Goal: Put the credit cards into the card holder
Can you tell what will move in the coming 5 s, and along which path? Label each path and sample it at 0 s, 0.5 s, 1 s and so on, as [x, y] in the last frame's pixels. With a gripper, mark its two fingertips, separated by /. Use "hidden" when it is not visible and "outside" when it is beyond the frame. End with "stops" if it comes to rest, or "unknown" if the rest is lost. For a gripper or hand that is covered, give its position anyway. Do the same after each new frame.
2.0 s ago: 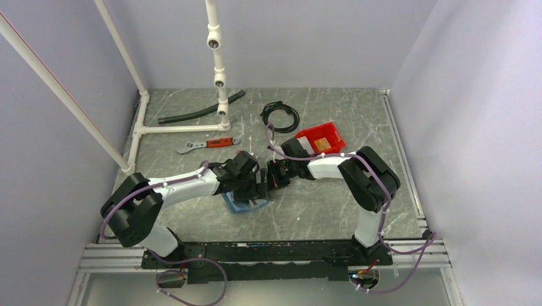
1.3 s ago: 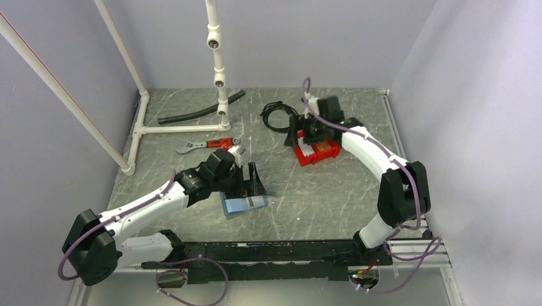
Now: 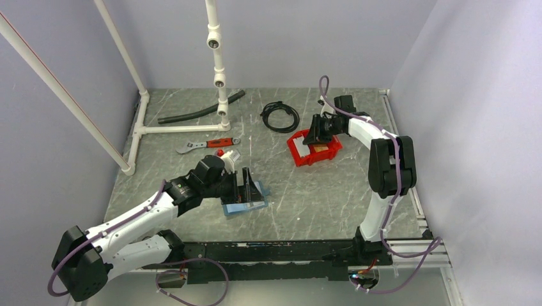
silver card with black stripe: [302, 147] [290, 156] [272, 172] [255, 187] [251, 197] [248, 194] [244, 194] [241, 196] [238, 198] [239, 196] [243, 194]
robot's left gripper: [245, 200]/[263, 197] [239, 199]/[258, 196] [218, 208]/[236, 200] [221, 212]/[229, 208] [222, 211]/[228, 209] [225, 213]/[230, 210] [225, 213]/[230, 210] [226, 213]/[230, 211] [227, 212]/[231, 211] [220, 212]/[231, 207] [225, 210]/[233, 205]
robot's right gripper: [303, 143]/[306, 143] [312, 136]/[312, 136] [285, 142]/[285, 142] [255, 186]/[255, 186] [255, 192]/[255, 192] [250, 190]/[250, 190] [248, 190]/[248, 190] [246, 196]/[249, 195] [237, 202]/[241, 199] [242, 202]/[250, 197] [246, 199]/[246, 199]

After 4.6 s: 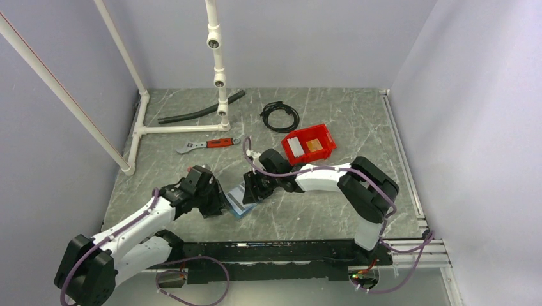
blue card holder: [246, 198] [247, 198] [247, 199] [248, 199] [249, 198] [253, 197] [257, 196] [261, 193] stops
silver card with black stripe: [240, 196] [244, 193] [247, 191] [248, 191] [249, 191] [257, 193] [265, 194] [270, 191] stops
robot's left gripper: [221, 212]/[231, 206] [227, 209]/[235, 203] [230, 203]/[241, 194] [230, 202]/[242, 193] [231, 202]/[242, 194] [234, 197]/[244, 189] [240, 190]/[250, 182] [252, 184]/[262, 176] [257, 184]/[268, 176] [263, 181]/[275, 173] [253, 175]/[266, 166]
robot's right gripper: [244, 202]/[251, 198] [247, 200]/[247, 200] [245, 198]/[245, 198] [245, 198]/[245, 198] [245, 198]/[245, 198] [248, 198]/[248, 198] [254, 187]/[257, 187] [263, 190]/[270, 189] [268, 192]/[276, 192] [269, 190]/[278, 191] [280, 181]/[287, 179]

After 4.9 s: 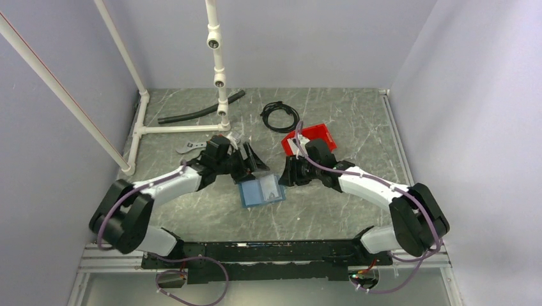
black credit card: hidden hidden hidden hidden hidden [300, 148] [295, 149] [288, 151] [274, 169] [263, 188] [259, 190]
robot's left gripper: [255, 177]/[268, 168] [250, 183]/[259, 177] [235, 188]/[246, 183] [234, 193]/[246, 187] [234, 193]/[246, 187] [234, 193]/[246, 187] [234, 193]/[246, 187] [233, 196]/[246, 190] [233, 201]/[244, 195] [231, 205]/[240, 201] [231, 205]/[239, 201]
robot's right gripper: [280, 182]/[287, 181] [274, 184]/[278, 184] [262, 172]/[273, 168] [293, 141]/[313, 140] [287, 148]/[302, 149] [295, 144]/[298, 145] [300, 140]/[300, 140] [305, 130]/[305, 130] [273, 174]/[273, 174] [266, 185]/[266, 185] [265, 187]/[265, 187]

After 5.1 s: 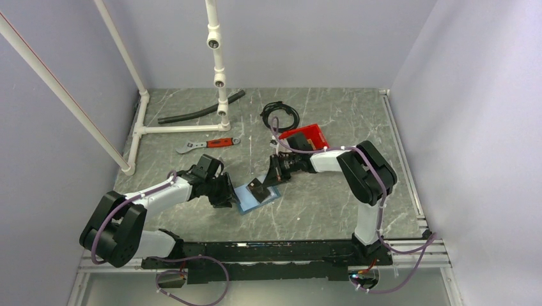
black credit card: [258, 190] [252, 194] stops
robot's right gripper: [263, 186]/[263, 186] [257, 191]/[257, 191] [256, 191]/[256, 191] [256, 189]/[256, 189] [254, 193]/[255, 193] [254, 195]/[254, 195] [258, 191]/[258, 191] [258, 188]/[258, 188] [257, 191]/[257, 191] [256, 193]/[259, 193] [248, 199]/[255, 197]

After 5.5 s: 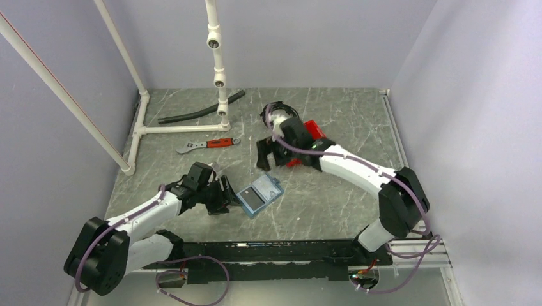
robot's right gripper: [259, 165]/[278, 156] [281, 141]/[300, 139] [278, 146]/[292, 145] [285, 145]/[289, 145] [283, 144]/[288, 145] [283, 142]/[287, 142] [284, 142]/[288, 142] [279, 144]/[291, 144] [280, 145]/[283, 145] [280, 146]/[293, 145] [276, 149]/[285, 149]

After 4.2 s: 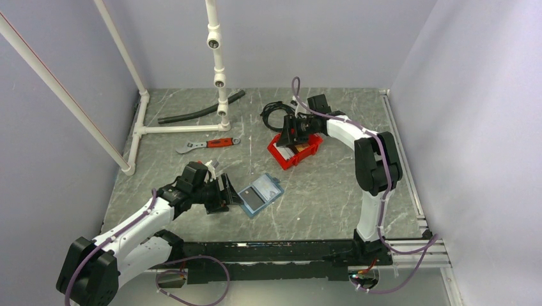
black credit card: [291, 149] [290, 149] [289, 150] [288, 150] [288, 150] [288, 150] [289, 149] [290, 148] [290, 146] [296, 134] [281, 143]
robot's left gripper: [229, 208]/[243, 202] [229, 208]/[243, 202] [229, 209]/[243, 202] [236, 194]/[249, 188] [257, 168]/[261, 165] [266, 162]/[269, 160] [269, 161]/[272, 159] [269, 161]/[272, 159] [269, 161]/[272, 159] [258, 164]/[270, 157] [255, 159]/[264, 150]
robot's right gripper: [278, 145]/[287, 145] [280, 148]/[292, 147] [276, 151]/[280, 151] [273, 148]/[285, 147] [274, 147]/[288, 145] [272, 147]/[286, 146] [275, 149]/[285, 149] [277, 146]/[284, 146] [287, 142]/[287, 142] [295, 125]/[295, 125] [277, 144]/[277, 144]

